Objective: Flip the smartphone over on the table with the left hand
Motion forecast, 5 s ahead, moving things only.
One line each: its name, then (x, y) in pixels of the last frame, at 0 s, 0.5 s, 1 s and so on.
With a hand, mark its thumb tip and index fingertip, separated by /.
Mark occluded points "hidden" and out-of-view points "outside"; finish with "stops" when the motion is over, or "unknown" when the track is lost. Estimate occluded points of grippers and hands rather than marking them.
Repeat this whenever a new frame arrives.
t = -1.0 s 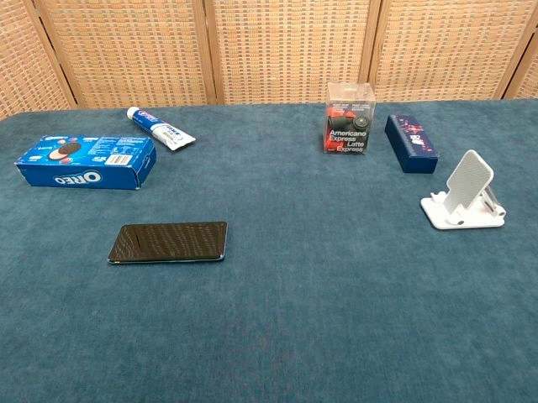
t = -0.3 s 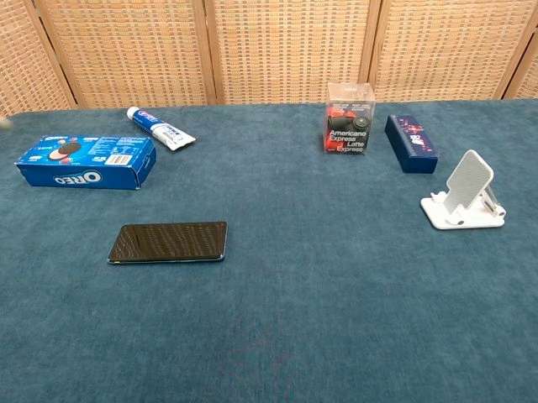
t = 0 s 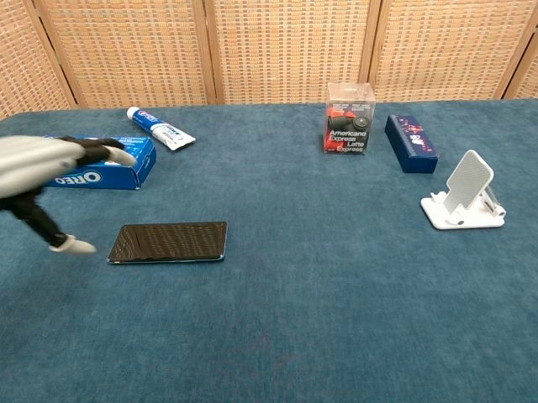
light blue smartphone: (169, 243) (169, 243) (169, 243) (170, 241) (170, 242) (184, 237) (225, 216) (261, 201) (241, 208) (195, 233) (182, 254)
left robot hand: (93, 249)/(134, 162) (171, 261)/(198, 200) (192, 258)/(212, 207) (203, 264)/(220, 218) (205, 265)/(221, 219) (218, 254)/(232, 209) (250, 222)/(259, 175) (270, 194)/(274, 146) (232, 195)/(237, 148) (152, 209)/(159, 144) (108, 207)/(112, 115)

